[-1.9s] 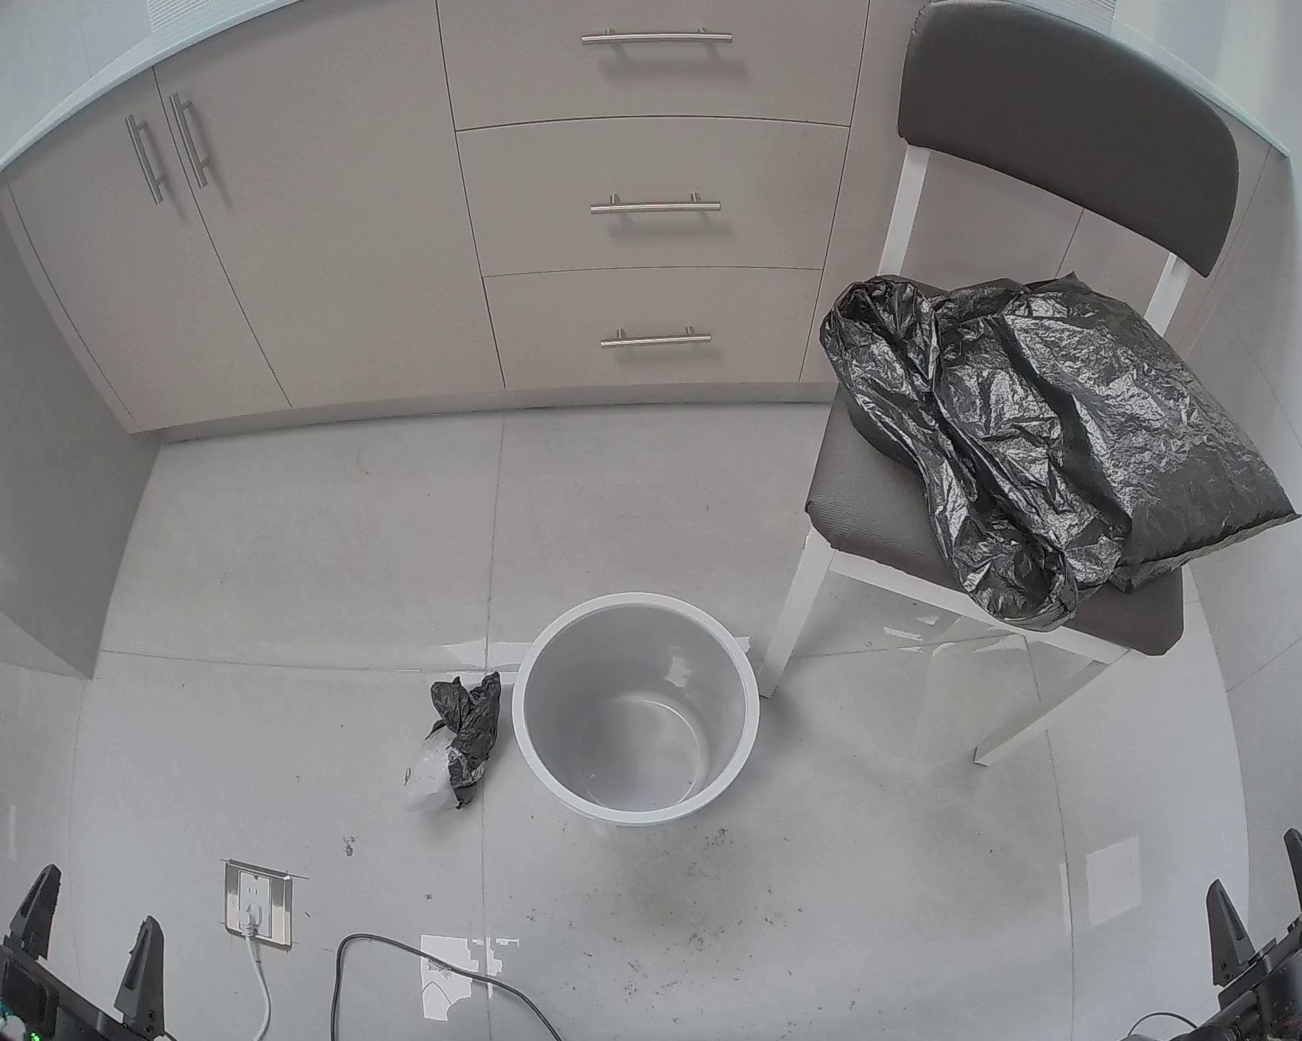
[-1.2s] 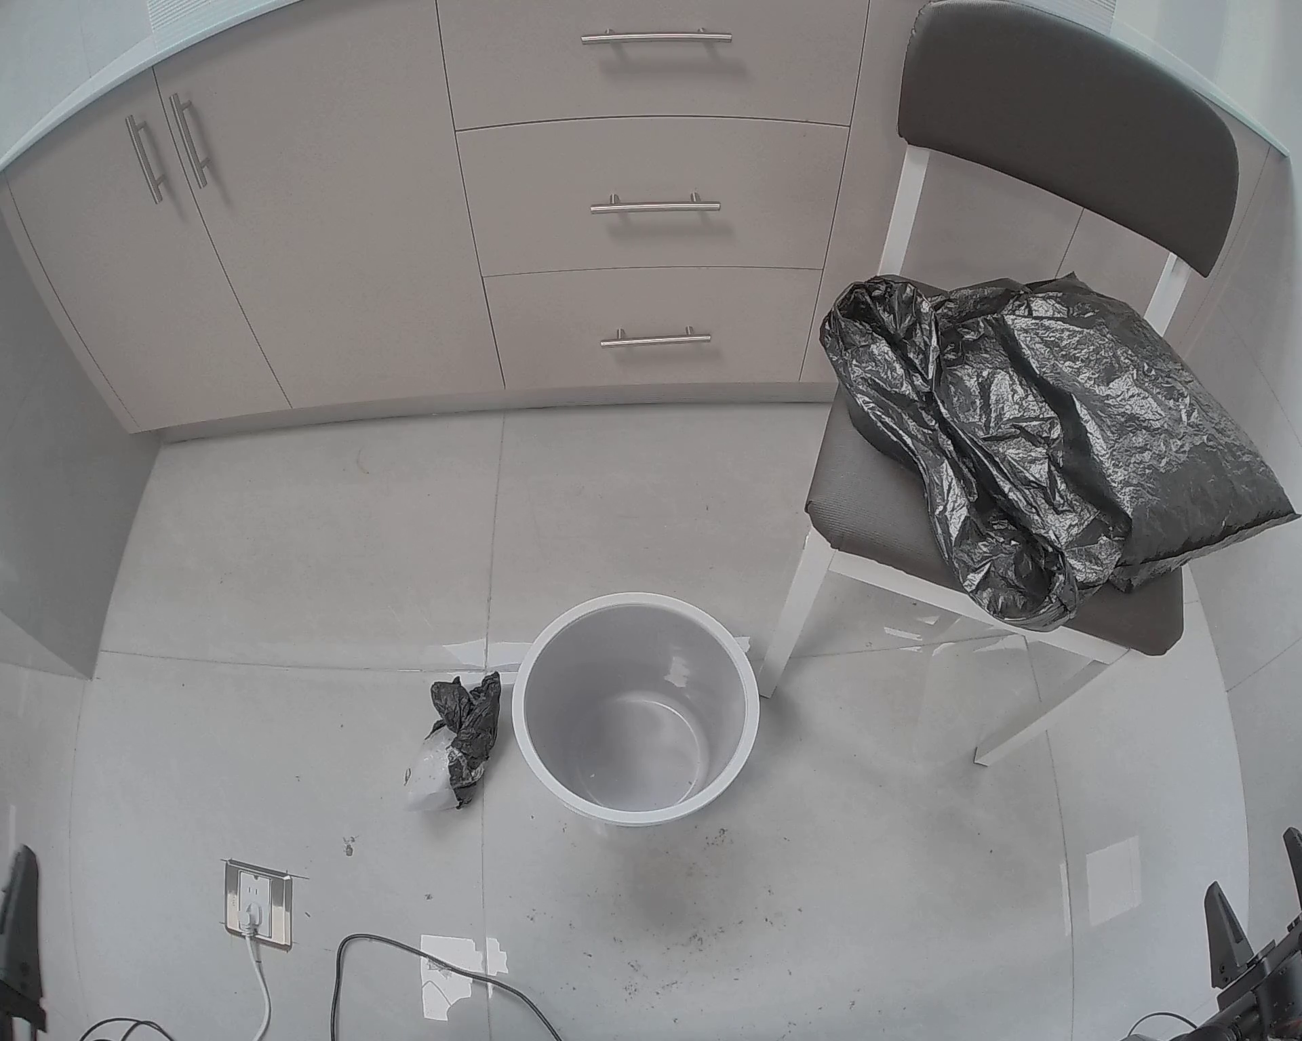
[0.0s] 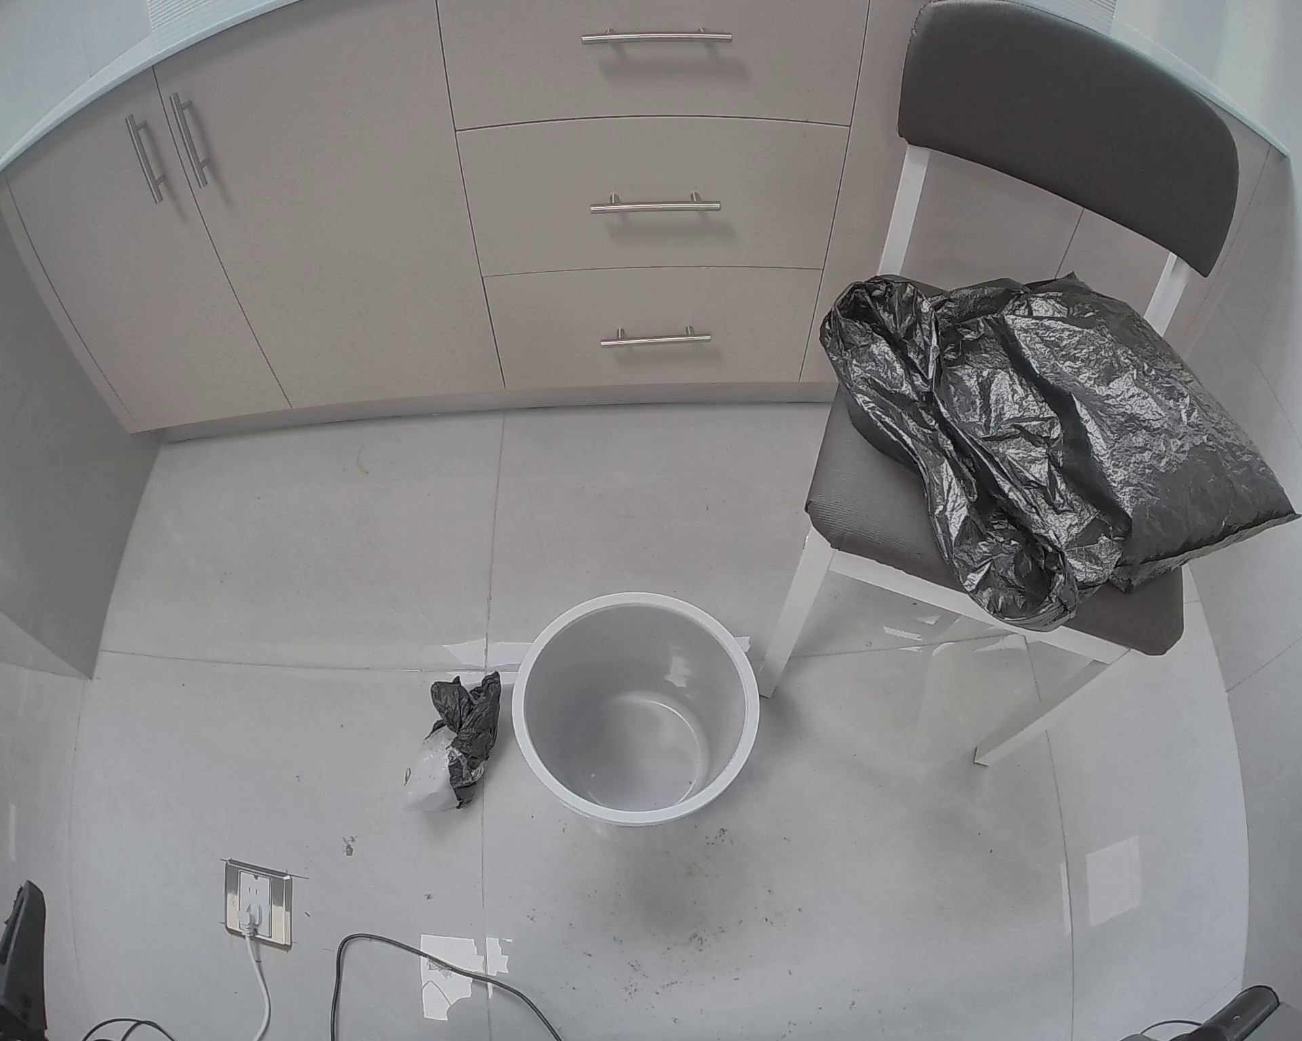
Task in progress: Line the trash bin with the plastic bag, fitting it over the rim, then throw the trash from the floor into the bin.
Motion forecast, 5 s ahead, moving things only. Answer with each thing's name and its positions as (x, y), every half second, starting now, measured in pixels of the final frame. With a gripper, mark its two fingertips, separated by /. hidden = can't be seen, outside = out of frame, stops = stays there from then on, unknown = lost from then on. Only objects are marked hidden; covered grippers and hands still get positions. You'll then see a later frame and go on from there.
robot's left gripper: outside/(38, 885) outside/(16, 880) outside/(23, 876) outside/(32, 888) outside/(38, 893) outside/(54, 901) stops
robot's right gripper: outside (1219, 144)/(1279, 215) (910, 144)/(1027, 181) (856, 223)/(976, 231) (888, 244)/(1002, 246) (919, 303)/(1024, 299) (916, 375)/(1016, 364) (936, 380)/(1034, 370) (940, 395)/(1035, 383) (979, 374)/(983, 373) (985, 352)/(990, 352)

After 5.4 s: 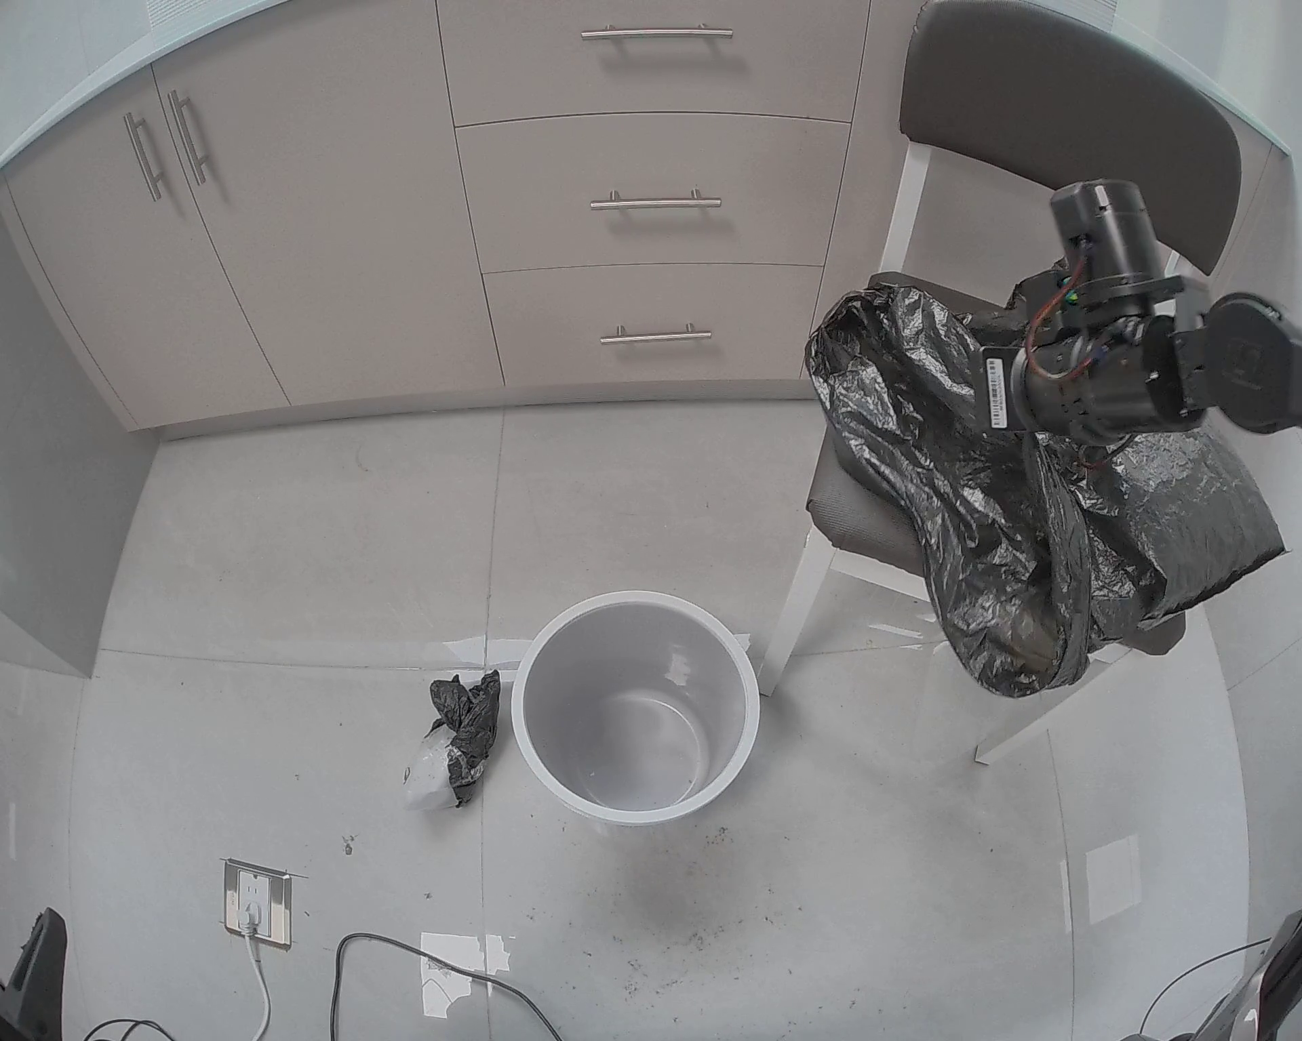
black plastic bag: (1033, 474) (1007, 493) (986, 492) (969, 477) (951, 463) (954, 463) (970, 472) (980, 475) (983, 491) (890, 518) (724, 520)
robot's left gripper: outside/(58, 912) (6, 832)/(46, 920) (46, 730)/(37, 776) (234, 609)/(295, 608) (364, 593)/(453, 574) (454, 559)/(550, 520) (634, 581)/(746, 550) (660, 595)/(762, 567) (737, 564)/(742, 563) (693, 577)/(698, 576) (503, 490)/(508, 487)
robot's right gripper: (986, 401)/(991, 401) (1000, 365)/(1003, 368) (1040, 413)/(1041, 417) (1039, 223)/(1039, 229) (962, 137)/(962, 145) (971, 111)/(971, 121) (992, 88)/(991, 98) (1003, 81)/(1002, 91) (1009, 107)/(1008, 117) (965, 221)/(965, 229) (892, 298)/(894, 303)

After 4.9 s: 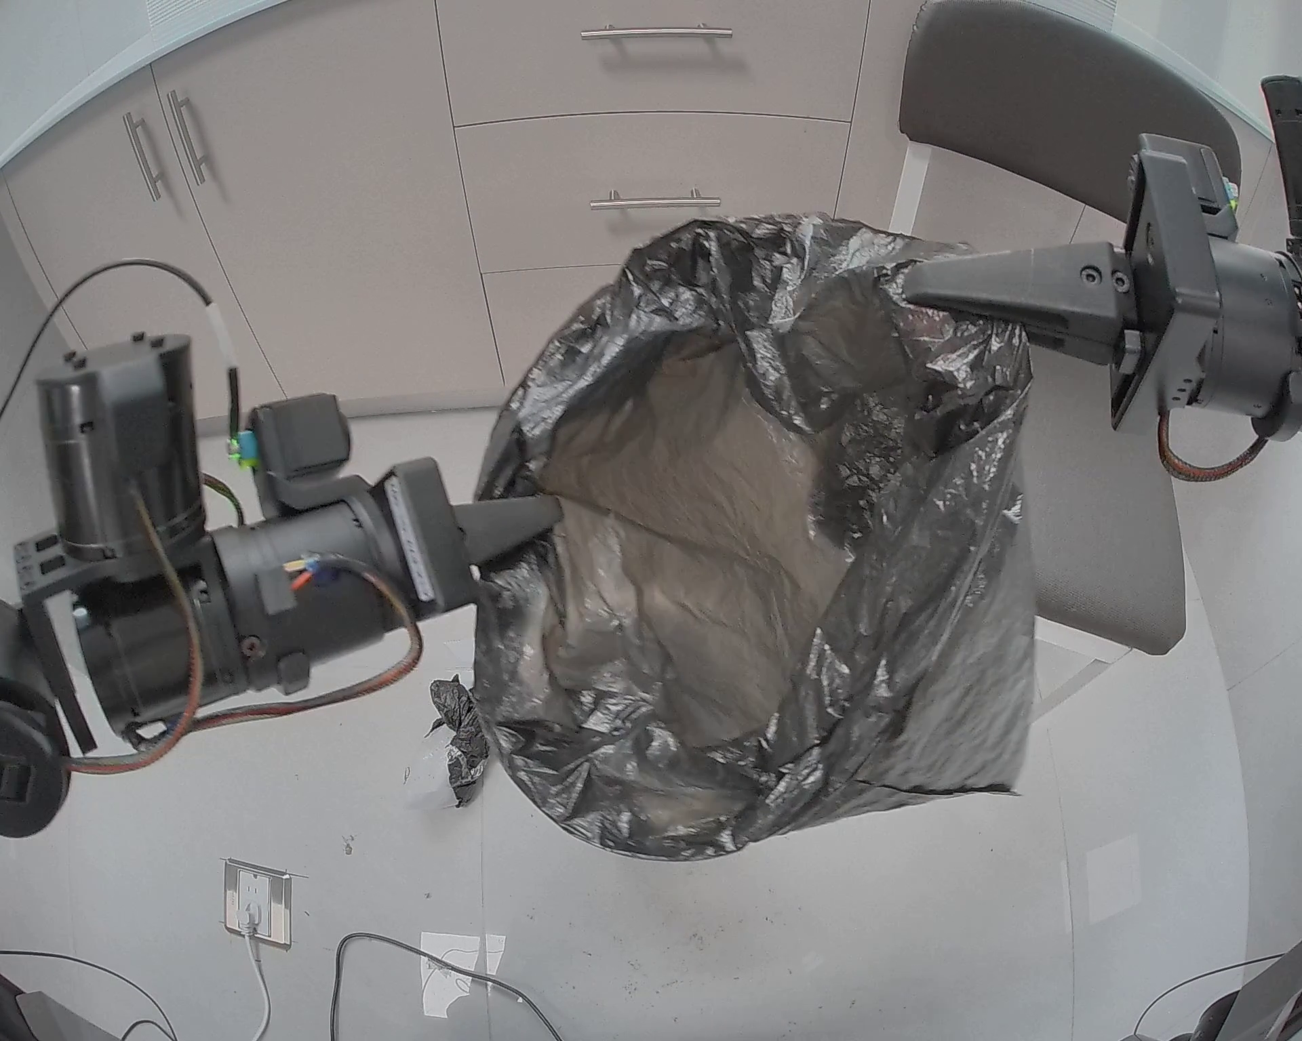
black plastic bag: (767, 539) (620, 498) (517, 490) (526, 519) (545, 553) (591, 603) (588, 633) (591, 623) (594, 623) (601, 640) (610, 659)
robot's left gripper: (552, 514)/(557, 512) (397, 449)/(402, 446) (330, 468)/(334, 467) (335, 484)/(340, 484) (373, 473)/(378, 473) (418, 504)/(422, 504) (437, 524)/(442, 525) (454, 540)/(458, 540) (467, 542)/(471, 542) (471, 571)/(475, 571) (475, 607)/(479, 607)
robot's right gripper: (907, 285)/(909, 291) (790, 320)/(794, 323) (675, 346)/(681, 349) (680, 433)/(686, 434) (673, 557)/(680, 556) (650, 732)/(657, 729) (565, 734)/(572, 731) (599, 667)/(605, 665) (625, 623)/(631, 622) (649, 664)/(654, 662) (668, 731)/(673, 729)

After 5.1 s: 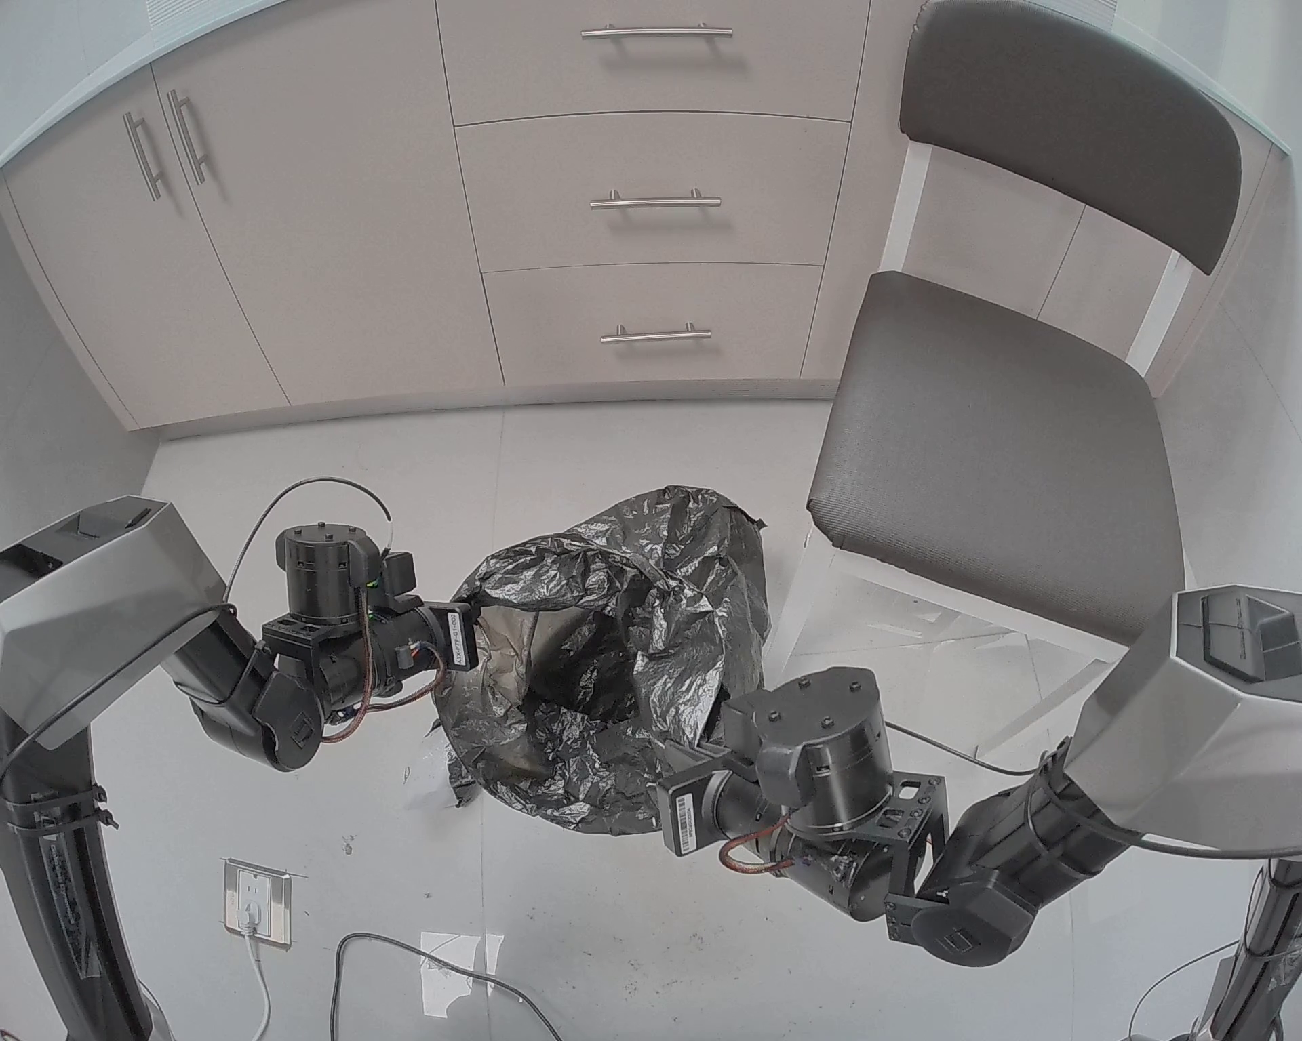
black plastic bag: (612, 663) (616, 679) (618, 688) (619, 687) (621, 685) (623, 687) (625, 690) (627, 693) (632, 698) (639, 704) (641, 708)
robot's left gripper: (475, 611)/(479, 611) (472, 639)/(476, 640) (476, 656)/(480, 656) (479, 655)/(483, 655) (484, 662)/(487, 662) (487, 663)/(491, 663) (493, 666)/(497, 666) (497, 662)/(500, 663) stops
robot's right gripper: (672, 745)/(677, 743) (684, 788)/(689, 786) (711, 794)/(716, 792) (729, 773)/(733, 772) (726, 769)/(752, 761) (676, 757)/(783, 723) (570, 555)/(698, 536) (553, 475)/(670, 456) (605, 626)/(700, 585) (647, 739)/(725, 686) (589, 688)/(678, 631)

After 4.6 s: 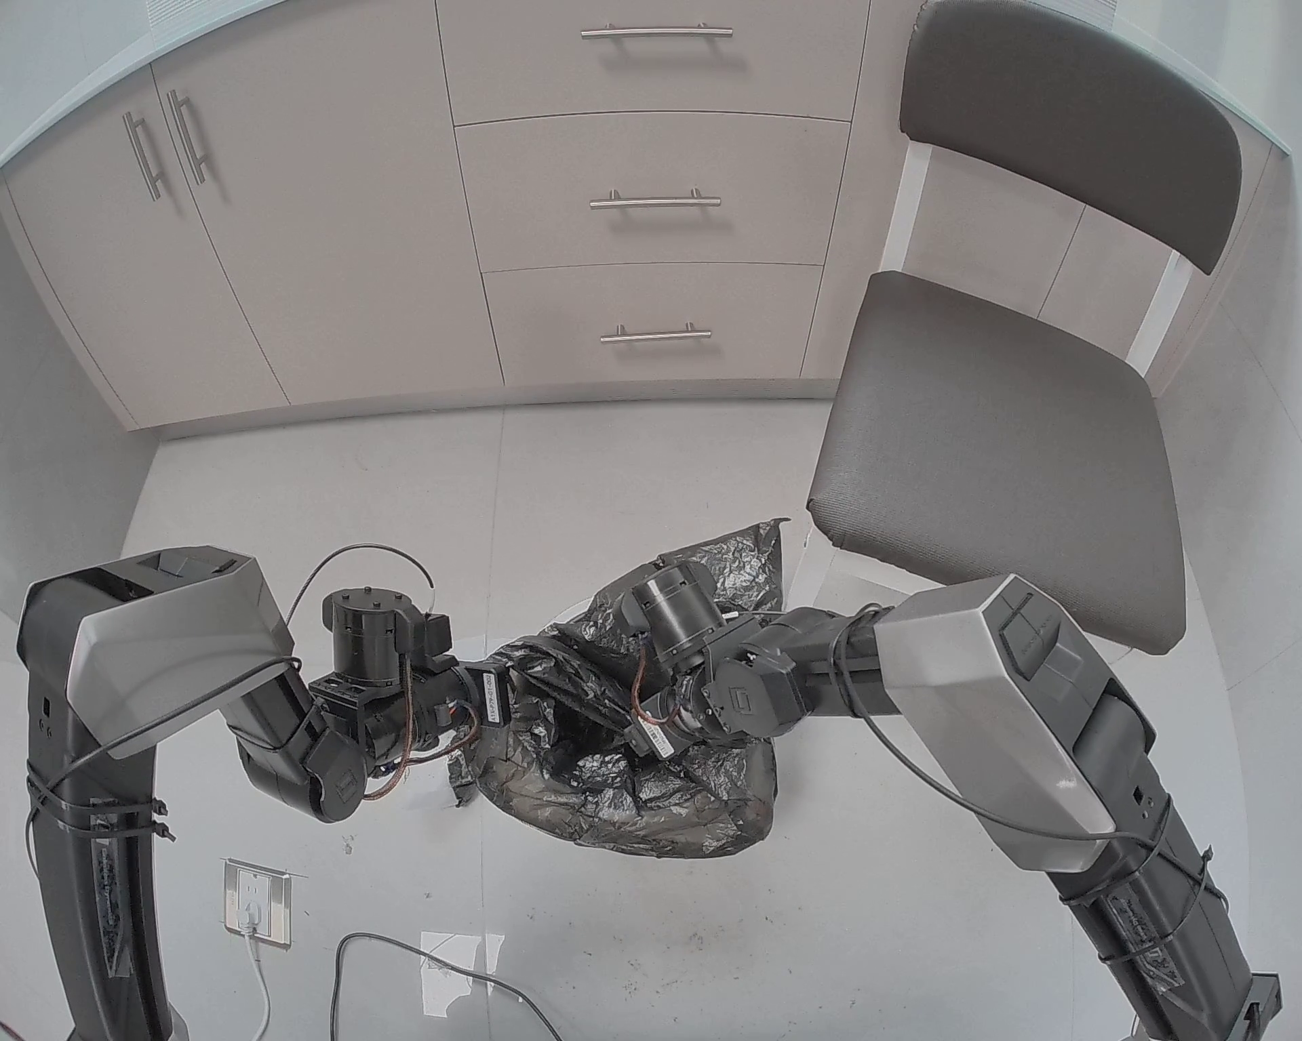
black plastic bag: (641, 705) (641, 709) (641, 713) (641, 716) (639, 717) (637, 725) (634, 733) (629, 746) stops
robot's right gripper: (641, 730)/(721, 677) (581, 671)/(670, 612) (626, 628)/(712, 576) (659, 619)/(744, 571) (676, 644)/(740, 606) (699, 628)/(703, 626) (685, 660)/(689, 659) (678, 709)/(682, 707) (684, 728)/(688, 726) (671, 740)/(701, 727) (634, 734)/(727, 701)

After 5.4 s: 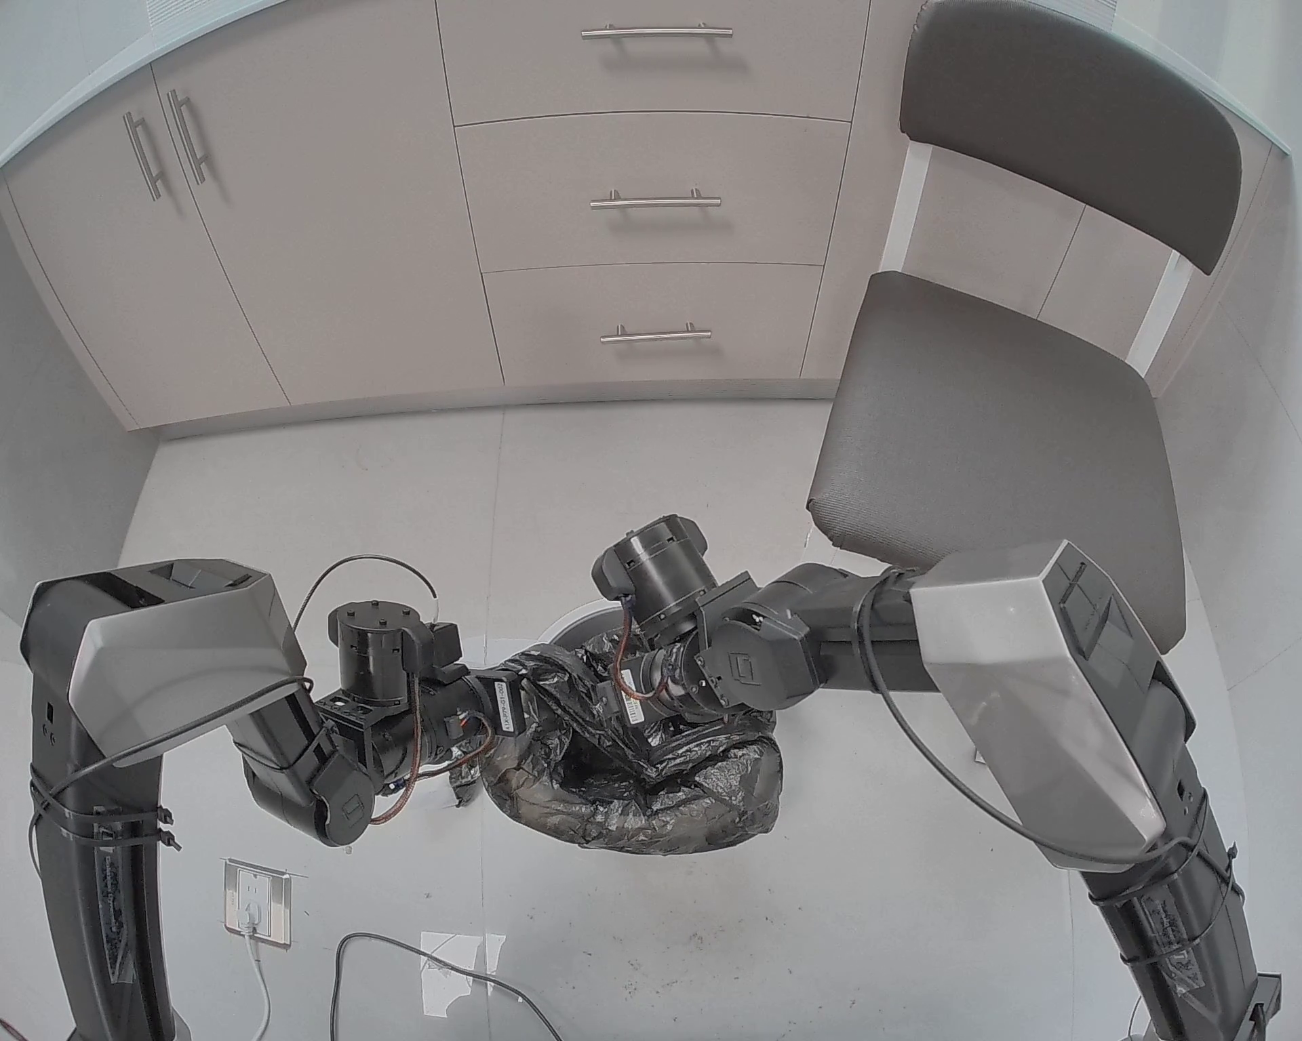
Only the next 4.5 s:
robot's right gripper: (614, 695)/(712, 663) (580, 654)/(670, 604) (599, 625)/(685, 571) (641, 612)/(725, 563) (646, 652)/(725, 603) (650, 686)/(725, 636) (654, 698)/(728, 648) (657, 666)/(738, 610) (675, 742)/(767, 677) (631, 806)/(722, 737)

